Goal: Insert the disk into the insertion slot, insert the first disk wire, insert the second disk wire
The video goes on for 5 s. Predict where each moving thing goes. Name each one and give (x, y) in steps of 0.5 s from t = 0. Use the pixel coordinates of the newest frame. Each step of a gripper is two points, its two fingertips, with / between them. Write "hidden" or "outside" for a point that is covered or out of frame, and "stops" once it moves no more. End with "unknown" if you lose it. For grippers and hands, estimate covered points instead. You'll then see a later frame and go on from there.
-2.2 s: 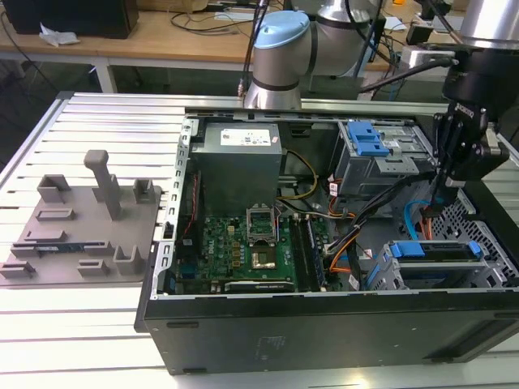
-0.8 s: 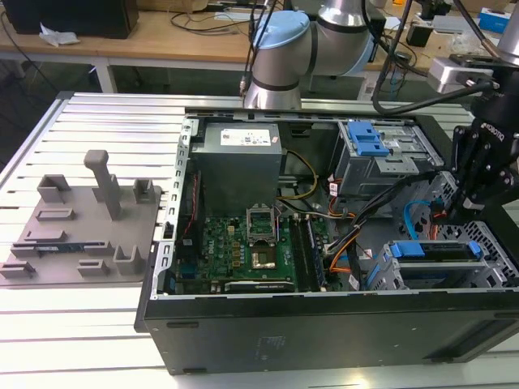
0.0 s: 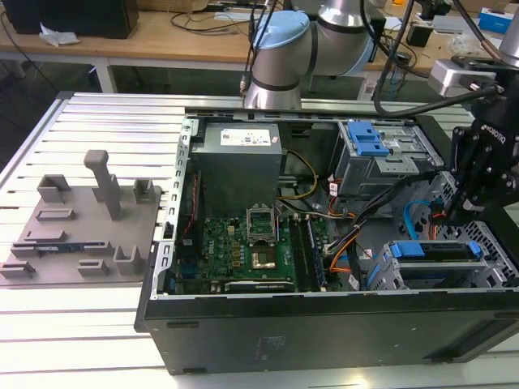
gripper: (458, 217)/(461, 221) (458, 217)/(461, 221) (455, 215)/(458, 219) (455, 215)/(458, 219) (459, 221)/(462, 225) (460, 223)/(462, 227) (462, 227)/(465, 231) stops

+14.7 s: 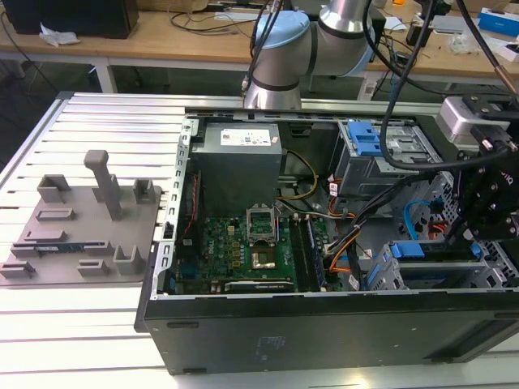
gripper: (458, 241)/(460, 246) (458, 244)/(461, 250) (460, 238)/(465, 248) (473, 220)/(479, 230) (473, 220)/(479, 230) (473, 220)/(479, 230) (474, 220)/(479, 230) (471, 216)/(477, 226) (465, 210)/(471, 218) (458, 200)/(464, 208) (455, 193)/(464, 204)

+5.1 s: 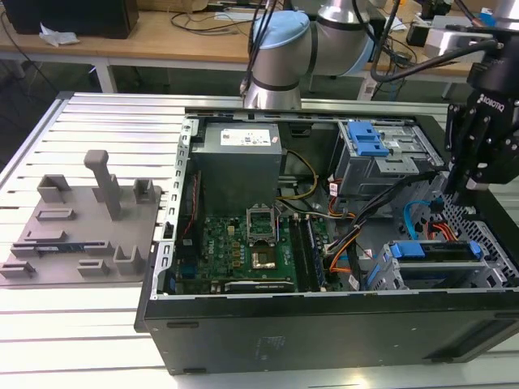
gripper: (454, 194)/(464, 204) (448, 198)/(457, 208) (444, 201)/(453, 211) (439, 202)/(448, 212) (438, 202)/(446, 211) (439, 206)/(442, 209) (437, 209)/(440, 211) (438, 209)/(440, 212) (441, 213)/(443, 216) (441, 215)/(443, 219) (442, 218)/(444, 221)

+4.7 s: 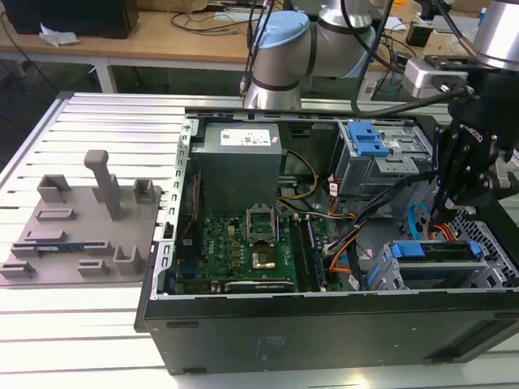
gripper: (441, 216)/(443, 220) (441, 218)/(443, 222) (440, 216)/(442, 220) (444, 218)/(446, 222) (444, 219)/(446, 223) (445, 219)/(446, 223) (447, 228)/(449, 232) (446, 234)/(449, 238) stops

